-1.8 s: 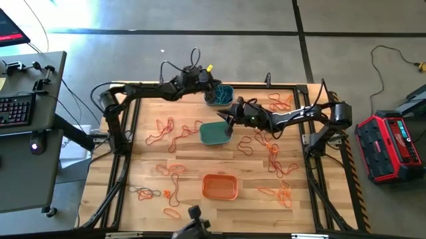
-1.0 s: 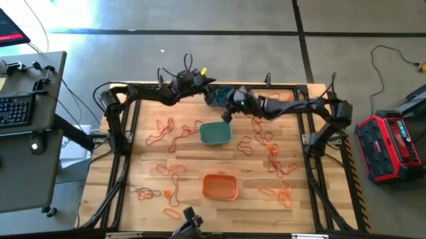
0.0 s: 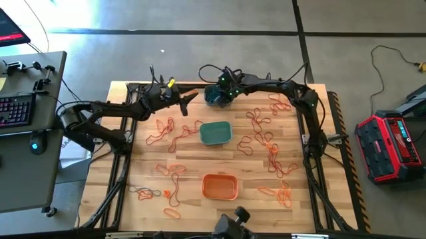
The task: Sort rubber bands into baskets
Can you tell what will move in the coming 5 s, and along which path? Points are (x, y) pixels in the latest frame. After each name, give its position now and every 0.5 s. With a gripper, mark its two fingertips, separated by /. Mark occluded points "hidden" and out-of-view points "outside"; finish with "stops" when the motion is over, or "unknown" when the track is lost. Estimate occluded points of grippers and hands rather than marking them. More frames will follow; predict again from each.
robot's left gripper: (196, 88)/(198, 93) (197, 91)/(199, 97) (199, 96)/(201, 102) (204, 108)/(204, 114) (189, 139)/(188, 146) (161, 176)/(160, 181) (156, 190)/(155, 196) (155, 190)/(153, 197) (154, 191)/(154, 191) (173, 167)/(173, 167) (195, 121)/(195, 121)
robot's right gripper: (222, 97)/(223, 96) (226, 95)/(227, 94) (223, 96)/(223, 95) (219, 93)/(219, 93) (217, 109)/(217, 109) (218, 117)/(218, 117) (218, 117)/(218, 117) (218, 117)/(218, 117) (218, 116)/(218, 116) (220, 116)/(220, 116) (223, 116)/(223, 116)

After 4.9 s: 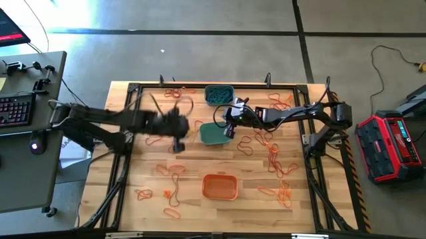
robot's left gripper: (192, 130)/(192, 130) (209, 94)/(209, 94) (222, 86)/(222, 86) (223, 89)/(223, 91) (216, 88)/(217, 92) (203, 97)/(204, 101) (197, 111)/(197, 115) (198, 115)/(198, 118) (198, 114)/(198, 118) (197, 111)/(197, 114) (206, 110)/(206, 111)
robot's right gripper: (222, 117)/(222, 117) (225, 120)/(225, 120) (224, 122)/(224, 122) (224, 122)/(224, 122) (226, 109)/(226, 109) (225, 95)/(225, 95) (224, 93)/(224, 93) (222, 94)/(222, 94) (220, 94)/(220, 94) (222, 94)/(222, 94) (222, 89)/(222, 89)

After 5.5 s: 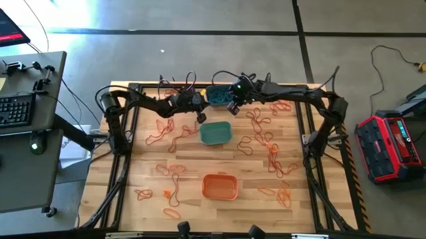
robot's left gripper: (210, 104)/(210, 104) (206, 100)/(206, 100) (198, 135)/(198, 135) (201, 130)/(201, 130) (195, 119)/(195, 120) (185, 96)/(185, 96) (190, 89)/(192, 92) (191, 90)/(192, 93) (190, 89)/(191, 90) (191, 91)/(191, 91) (192, 87)/(193, 90)
robot's right gripper: (232, 100)/(232, 100) (235, 109)/(235, 109) (227, 125)/(227, 125) (229, 125)/(229, 125) (231, 117)/(231, 117) (226, 119)/(226, 119) (225, 125)/(225, 125) stops

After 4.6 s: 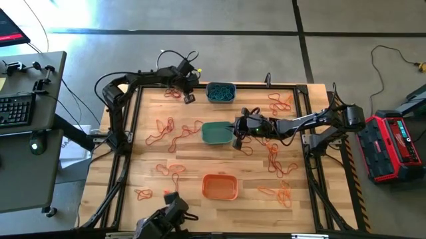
robot's left gripper: (192, 91)/(192, 91) (192, 87)/(193, 90) (191, 90)/(192, 92) (192, 92)/(192, 92) (202, 94)/(202, 94) (216, 116)/(216, 116) (220, 132)/(220, 132) (219, 129)/(219, 129) (222, 127)/(222, 129) (227, 128)/(227, 131) (213, 126)/(213, 128)
robot's right gripper: (225, 127)/(225, 127) (225, 127)/(225, 127) (225, 127)/(225, 127) (225, 127)/(225, 127) (225, 128)/(225, 128) (226, 125)/(226, 125) (227, 126)/(227, 126) (228, 126)/(228, 126) (228, 127)/(228, 127) (229, 125)/(229, 125) (258, 106)/(258, 106)

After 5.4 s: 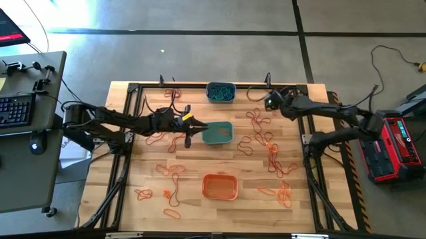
robot's right gripper: (280, 99)/(284, 98) (286, 97)/(293, 98) (286, 100)/(292, 101) (278, 101)/(285, 102) (284, 78)/(291, 78) (283, 86)/(290, 86) (284, 91)/(291, 90) (284, 103)/(290, 104) (281, 95)/(286, 98) (282, 94)/(286, 98) (286, 99)/(289, 103)

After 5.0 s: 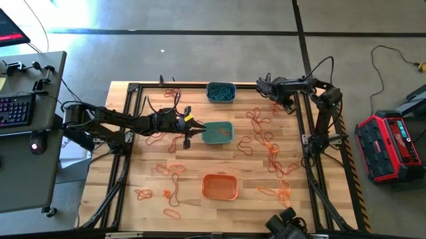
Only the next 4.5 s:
robot's right gripper: (286, 99)/(289, 103) (286, 101)/(288, 103) (286, 104)/(286, 104) (285, 98)/(285, 98) (277, 91)/(277, 91) (243, 97)/(243, 97) (224, 123)/(224, 123) (220, 130)/(220, 130) stops

